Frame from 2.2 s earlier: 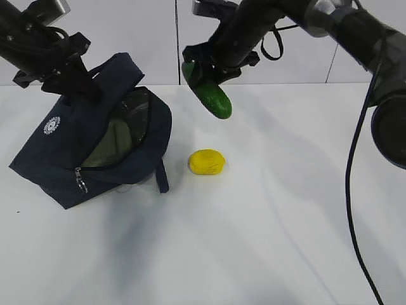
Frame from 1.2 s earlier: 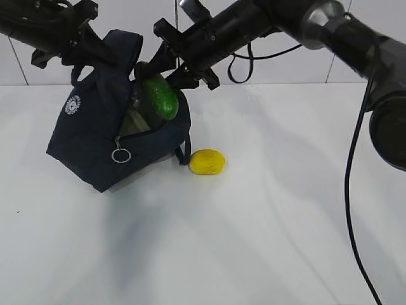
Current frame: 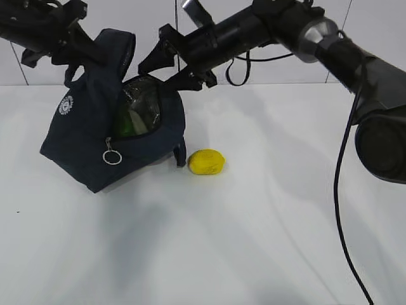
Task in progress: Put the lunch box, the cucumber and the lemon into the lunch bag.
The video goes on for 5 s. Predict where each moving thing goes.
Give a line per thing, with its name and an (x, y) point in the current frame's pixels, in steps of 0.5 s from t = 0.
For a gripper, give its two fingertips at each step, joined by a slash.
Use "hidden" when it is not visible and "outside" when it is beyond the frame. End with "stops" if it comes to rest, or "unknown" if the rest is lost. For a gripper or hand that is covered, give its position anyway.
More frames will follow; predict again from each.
navy lunch bag: (112, 121) (93, 121) (89, 124) stops
green cucumber: (125, 120) (108, 119) hidden hidden hidden hidden hidden hidden hidden hidden hidden
pale green lunch box: (118, 133) (98, 132) (95, 134) stops
robot's left gripper: (105, 59)/(105, 59) (68, 68)/(68, 68) (66, 72)/(66, 71) (66, 75)/(66, 74) (66, 75)/(66, 75) (66, 76)/(67, 75) (66, 76)/(67, 76) (67, 78)/(67, 78) (66, 80)/(66, 79) (65, 83)/(65, 83) (64, 84)/(64, 84)
robot's right gripper: (143, 70)/(162, 86) (166, 58)/(188, 68) (184, 67)/(207, 70) (189, 41)/(214, 42) (218, 79)/(244, 76) (235, 99)/(257, 89) (233, 104)/(246, 87) (224, 127)/(225, 106) (210, 126)/(213, 107) (210, 138)/(213, 120) (204, 150)/(210, 130)

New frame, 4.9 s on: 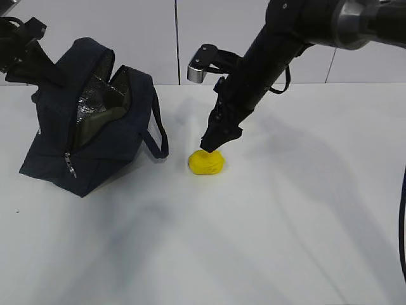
yellow lemon: (206, 162) (206, 162) (206, 162) (206, 162) (204, 158) (198, 148) (192, 139) (146, 72) (120, 81) (98, 119) (79, 129)
robot's left gripper: (64, 84)/(64, 84) (64, 84)/(64, 84) (62, 86)/(63, 86) (62, 86)/(62, 86) (62, 86)/(62, 86) (62, 86)/(62, 86) (64, 84)/(65, 84) (67, 81)/(68, 81) (70, 79)/(70, 79) stops
robot's right gripper: (205, 147)/(211, 126) (202, 161)/(207, 140) (202, 168)/(206, 146) (201, 172)/(205, 150) (200, 174)/(204, 154) (200, 171)/(203, 158) (185, 145)/(193, 138) (134, 62)/(145, 65) (115, 69)/(129, 72) (107, 79)/(129, 84) (122, 77)/(141, 77)

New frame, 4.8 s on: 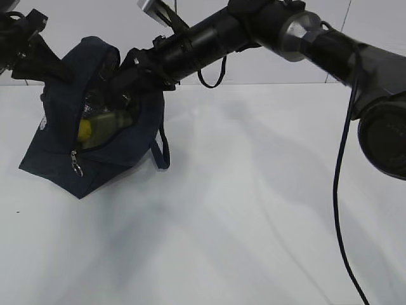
navy lunch bag: (92, 125) (91, 126) (91, 126) (91, 126) (92, 126) (136, 119) (180, 111) (210, 108) (223, 112) (227, 117) (229, 119)
yellow lemon: (79, 130) (80, 128) (81, 128) (82, 127) (83, 126) (128, 121) (172, 116) (197, 113) hidden hidden hidden
pale green lunch box: (98, 137) (98, 137) (98, 137) (98, 137) (99, 137) (142, 131) (185, 125) (213, 123) (224, 127) (228, 131) (231, 134)
robot's left gripper: (71, 79)/(71, 79) (71, 80)/(71, 80) (71, 80)/(71, 80) (71, 80)/(71, 80) (71, 79)/(72, 79) (91, 73)/(91, 73) (160, 56)/(160, 56) (195, 69)/(195, 69) (206, 80)/(206, 80) (209, 83)/(210, 80) (203, 87)/(207, 61)
robot's right gripper: (111, 87)/(130, 90) (156, 86)/(180, 86) (151, 103)/(176, 107) (142, 111)/(165, 118) (151, 114)/(157, 116) (177, 101)/(178, 101) (218, 59)/(218, 59) (259, 71)/(259, 71) (265, 68)/(265, 68) (251, 78)/(267, 72) (244, 68)/(269, 60)

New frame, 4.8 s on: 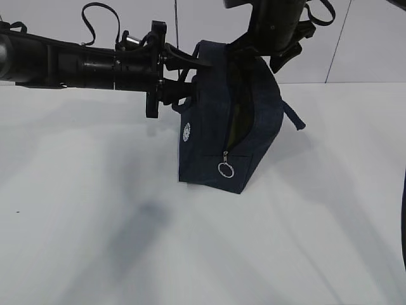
navy lunch bag: (226, 119) (231, 119) (236, 119) (236, 119) (236, 119) (237, 119) (239, 119) (239, 119) (240, 119) (239, 119) (227, 121)
pale green lunch box: (228, 133) (233, 135) (237, 137) (237, 137) (237, 137) (238, 137) (239, 137) (240, 137) (240, 137) (240, 137) hidden
robot's left gripper: (209, 88)/(212, 68) (182, 83)/(185, 57) (167, 97)/(171, 78) (178, 86)/(182, 67) (195, 68)/(204, 53) (212, 76)/(224, 64) (225, 74)/(238, 62) (235, 75)/(248, 63) (235, 82)/(247, 72) (235, 83)/(246, 74) (231, 90)/(231, 90)
robot's right gripper: (246, 79)/(270, 70) (247, 48)/(274, 40) (255, 59)/(281, 53) (267, 52)/(289, 49) (306, 42)/(330, 37) (339, 59)/(366, 52) (357, 65)/(385, 59) stops

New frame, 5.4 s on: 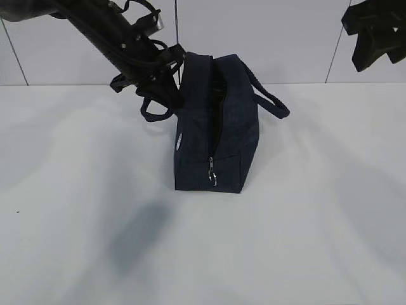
robot's left gripper: (183, 106)/(184, 105) (179, 103)/(181, 102) (184, 96)/(199, 84) (152, 70)/(166, 58) (106, 10)/(121, 3) outside outside outside stops
robot's right gripper: (359, 64)/(388, 57) (359, 64)/(388, 57) (362, 63)/(391, 56) (360, 64)/(389, 57) (352, 67)/(381, 63) (310, 99)/(336, 91) (289, 130)/(314, 119) (250, 170)/(270, 157) (224, 198)/(241, 185) (209, 191)/(226, 180) (203, 184)/(219, 174)

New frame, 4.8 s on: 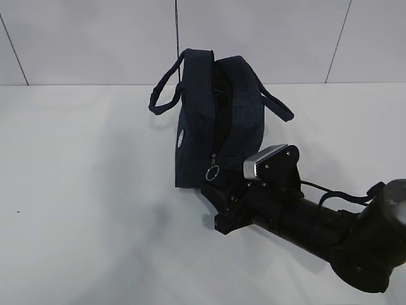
robot's right gripper: (204, 188)/(221, 178) (199, 178)/(216, 169) (201, 188)/(217, 179) (200, 180)/(217, 173) (202, 179)/(216, 173) (206, 177)/(216, 172) (208, 175)/(217, 171) (211, 173)/(215, 172) (213, 166)/(213, 166) (221, 166)/(221, 166) (223, 148)/(223, 148)

